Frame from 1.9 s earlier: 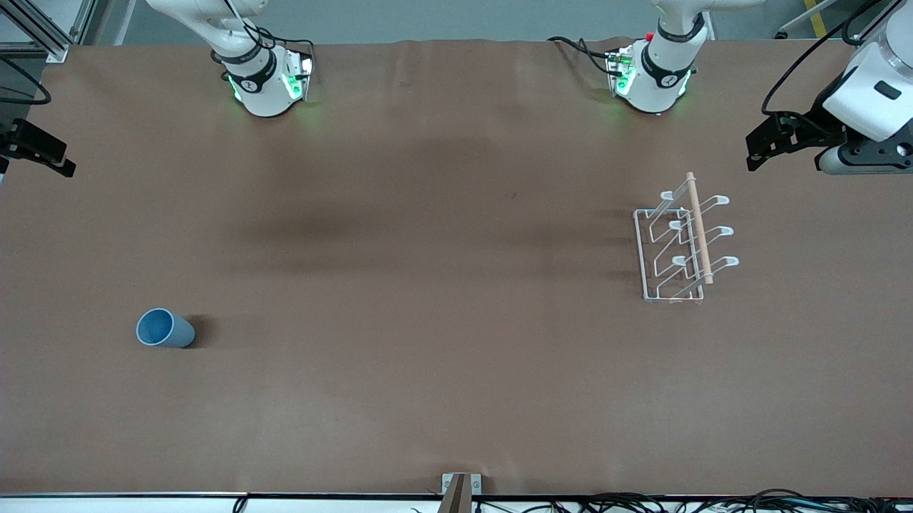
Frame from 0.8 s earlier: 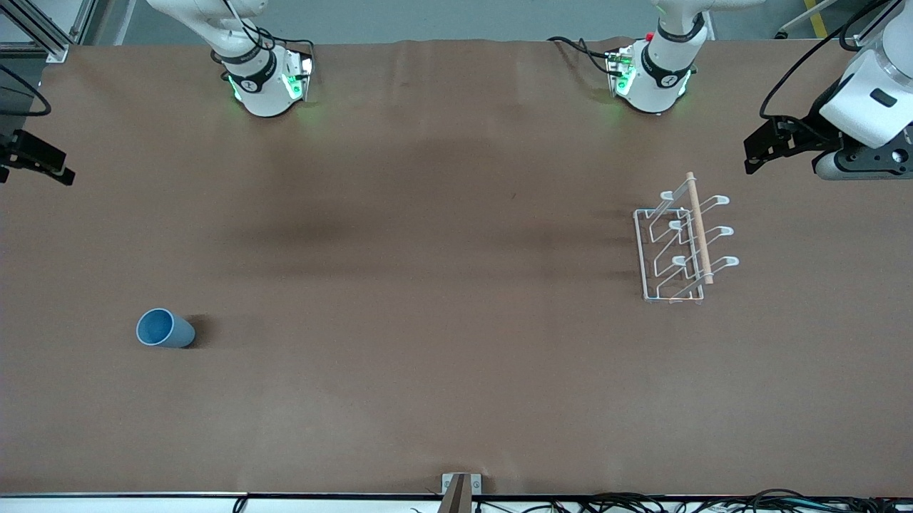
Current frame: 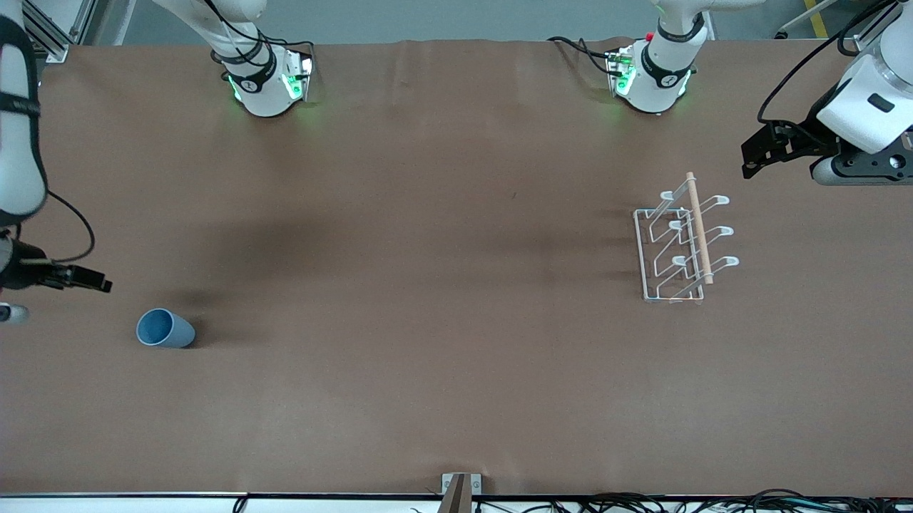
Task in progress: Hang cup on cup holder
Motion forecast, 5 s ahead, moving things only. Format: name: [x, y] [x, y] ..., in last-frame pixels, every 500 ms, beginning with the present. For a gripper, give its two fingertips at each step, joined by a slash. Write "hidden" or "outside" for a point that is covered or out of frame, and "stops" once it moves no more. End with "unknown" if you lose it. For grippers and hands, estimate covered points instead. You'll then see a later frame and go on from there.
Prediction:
blue cup: [165, 329] [165, 329] [169, 327] [210, 300] [252, 272] [343, 238] [416, 216] [428, 220] [434, 219] [438, 209] [438, 210]
robot's left gripper: [747, 174]/[809, 174] [747, 175]/[809, 175] [745, 175]/[807, 175] [745, 175]/[807, 175] [745, 175]/[807, 175] [745, 175]/[807, 175] [724, 172]/[785, 176] [589, 134]/[645, 158] [483, 144]/[526, 183] [451, 164]/[480, 208] [436, 180]/[461, 224]
robot's right gripper: [64, 284]/[106, 287] [110, 317]/[147, 320] [138, 326]/[153, 328] [151, 325]/[152, 325] [205, 283]/[207, 282] [346, 236]/[348, 235] [406, 219]/[407, 218] [415, 227]/[416, 227] [422, 220]/[423, 219] stops

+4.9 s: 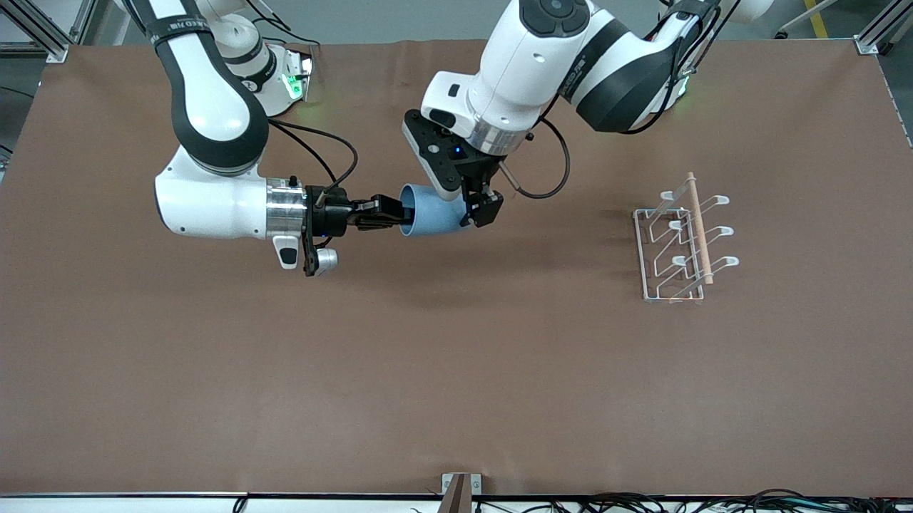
blue cup: [438, 209] [443, 212] [447, 215] [452, 218] [565, 225] [680, 232] [700, 237] [712, 242] [720, 247] [709, 250] [703, 251]
robot's left gripper: [437, 178]/[462, 222] [427, 193]/[447, 237] [427, 200]/[440, 236] [443, 206]/[456, 243] [556, 219]/[571, 255] [682, 216]/[699, 253] [732, 227]/[745, 264] [734, 230]/[746, 266] [723, 234]/[733, 269] [712, 237]/[721, 270] [709, 238]/[717, 271]
robot's right gripper: [424, 215]/[425, 215] [424, 215]/[425, 214] [424, 215]/[426, 214] [408, 224]/[423, 214] [333, 269]/[351, 263] [239, 287]/[268, 284] [113, 282]/[160, 277] [25, 201]/[85, 198] [19, 163]/[79, 162] [16, 170]/[77, 170] [16, 170]/[78, 170]

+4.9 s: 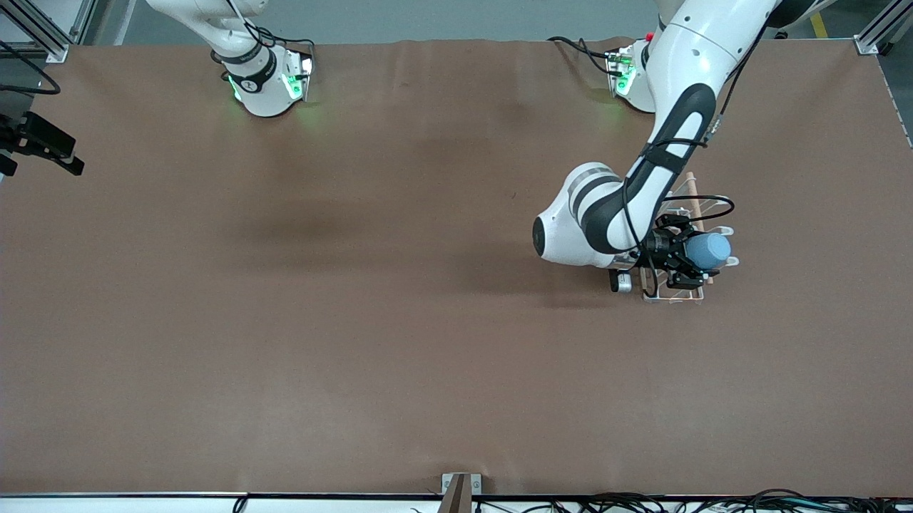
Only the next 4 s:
blue cup: [703, 251] [697, 253] [673, 264] [663, 269] stops
robot's left gripper: [710, 238]/[718, 271] [704, 240]/[712, 272] [693, 238]/[703, 276] [680, 236]/[698, 272] [642, 232]/[680, 260] [626, 237]/[676, 252] [691, 235]/[758, 243] [729, 222]/[795, 227] [742, 204]/[808, 208]

